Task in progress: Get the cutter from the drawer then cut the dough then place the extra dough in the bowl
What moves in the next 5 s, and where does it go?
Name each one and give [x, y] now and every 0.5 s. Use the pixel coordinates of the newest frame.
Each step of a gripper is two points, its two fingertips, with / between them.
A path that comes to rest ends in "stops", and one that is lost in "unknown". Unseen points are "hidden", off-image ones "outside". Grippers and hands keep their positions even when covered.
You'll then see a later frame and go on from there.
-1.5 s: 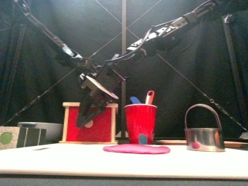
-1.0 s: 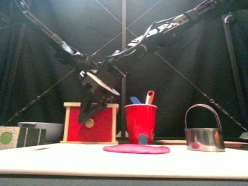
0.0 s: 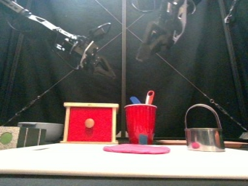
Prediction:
round metal cutter with handle: [204, 133] [204, 133] [204, 133] [204, 133] [201, 130] [182, 119] [152, 120] [136, 124] [136, 128] stops
left gripper: [115, 77]/[114, 78] [112, 72]/[110, 73] [108, 66]/[107, 68] [105, 64]/[103, 67] [102, 68]/[100, 72] [100, 72]/[98, 75] [94, 79]/[92, 82] [91, 83]/[89, 87] [91, 83]/[89, 86] [92, 79]/[90, 83] [97, 68]/[96, 73]
right gripper: [137, 58]/[140, 61] [163, 78]/[162, 80] [189, 97]/[184, 100] [208, 113]/[200, 117] [200, 115]/[197, 116] [178, 105]/[178, 106] [149, 105]/[149, 106] [133, 108]/[133, 109] [133, 113]/[133, 113] [139, 116]/[138, 113] [131, 92]/[130, 96]

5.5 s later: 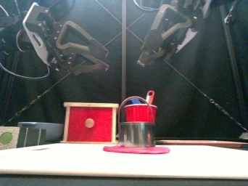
left gripper: [107, 54]/[108, 68] [116, 53]/[114, 68] [119, 62]/[117, 73] [114, 71]/[112, 81] [119, 93]/[117, 100] [127, 101]/[122, 107] [129, 110]/[124, 116] [129, 113]/[126, 117] [128, 115]/[125, 118] [128, 117]/[125, 120] [129, 120]/[126, 123]
right gripper: [143, 50]/[139, 64] [156, 74]/[152, 85] [163, 73]/[155, 87] [148, 85]/[146, 94] [145, 94]/[145, 101] [145, 101]/[144, 108] [144, 108]/[143, 114] [143, 112]/[142, 115] [141, 114]/[141, 117] [140, 116]/[141, 119] [142, 120]/[142, 122]

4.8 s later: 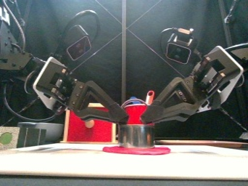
round metal cutter with handle: [136, 130] [137, 130] [137, 131] [136, 131] [136, 132] [134, 132] [133, 132] stops
left gripper: [129, 118]/[125, 122] [131, 122]/[127, 124] [131, 123]/[127, 125] [130, 123]/[126, 126] [130, 123]/[126, 126] stops
right gripper: [141, 118]/[141, 121] [143, 123]/[144, 125] [142, 123]/[143, 125] [141, 124]/[142, 126] [140, 124]/[141, 127] [138, 125]/[140, 127] [136, 125]/[138, 127] stops

